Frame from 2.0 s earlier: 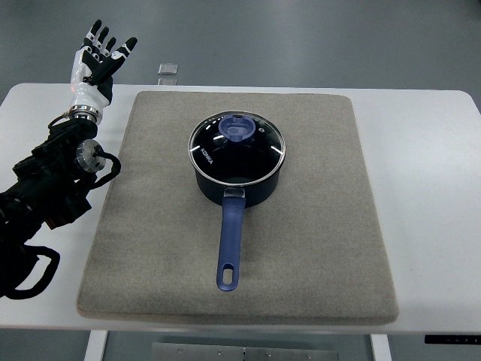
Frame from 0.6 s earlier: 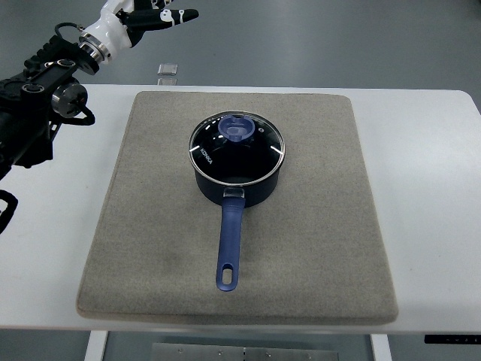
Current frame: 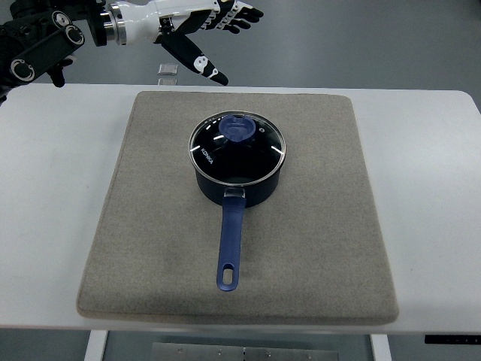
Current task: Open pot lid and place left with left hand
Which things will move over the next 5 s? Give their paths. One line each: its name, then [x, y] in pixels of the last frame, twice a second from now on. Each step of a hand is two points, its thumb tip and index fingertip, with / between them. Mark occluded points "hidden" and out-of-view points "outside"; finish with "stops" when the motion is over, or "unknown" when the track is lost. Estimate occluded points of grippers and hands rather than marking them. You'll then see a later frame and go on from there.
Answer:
white and black robot hand: [226, 83]/[262, 14] [210, 110]/[268, 65] [206, 120]/[268, 88] [204, 126]/[267, 103] [205, 133]/[267, 116] [209, 145]/[272, 129] [206, 142]/[269, 126] [202, 144]/[264, 129] [199, 142]/[260, 127] [198, 143]/[260, 129] [200, 147]/[258, 133]

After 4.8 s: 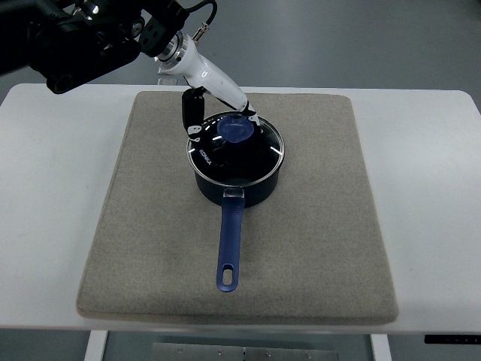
glass lid with blue knob: [235, 148] [232, 150] [225, 151] [225, 148] [226, 146] [227, 134] [228, 119] [226, 99] [196, 80] [144, 76] [117, 116]
dark saucepan with blue handle: [235, 175] [232, 177] [226, 178] stops
white and black robot hand: [198, 147]/[259, 132] [204, 148]/[256, 133] [210, 146]/[248, 135] [212, 143]/[250, 133] [215, 140]/[251, 130] [219, 128]/[251, 119] [223, 114]/[250, 106] [221, 93]/[245, 83] [191, 74]/[212, 62] [140, 71]/[161, 58] [115, 113]/[135, 101]

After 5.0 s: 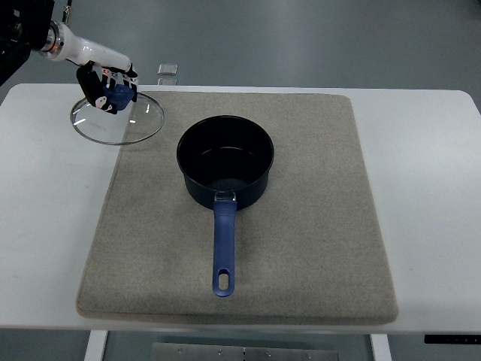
glass lid with blue knob: [117, 116] [128, 135] [135, 138] [142, 141] [150, 144] [151, 145] [154, 144] stops
white and black robot hand: [115, 113]/[135, 101] [123, 133]/[142, 120] [130, 136]/[149, 122] [137, 139]/[156, 125] [144, 142]/[163, 127] [145, 144]/[165, 128] [151, 132]/[174, 101] [162, 93]/[183, 35] [178, 32]/[152, 2] [159, 5]/[122, 0] [131, 0]/[95, 0]

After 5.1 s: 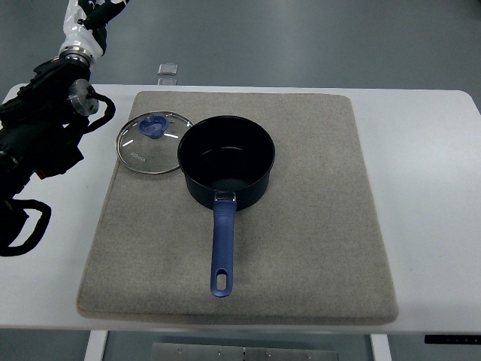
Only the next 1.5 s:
white and black robot hand: [126, 0]/[90, 0] [123, 8]/[97, 8] [119, 11]/[99, 12] [117, 9]/[95, 9]

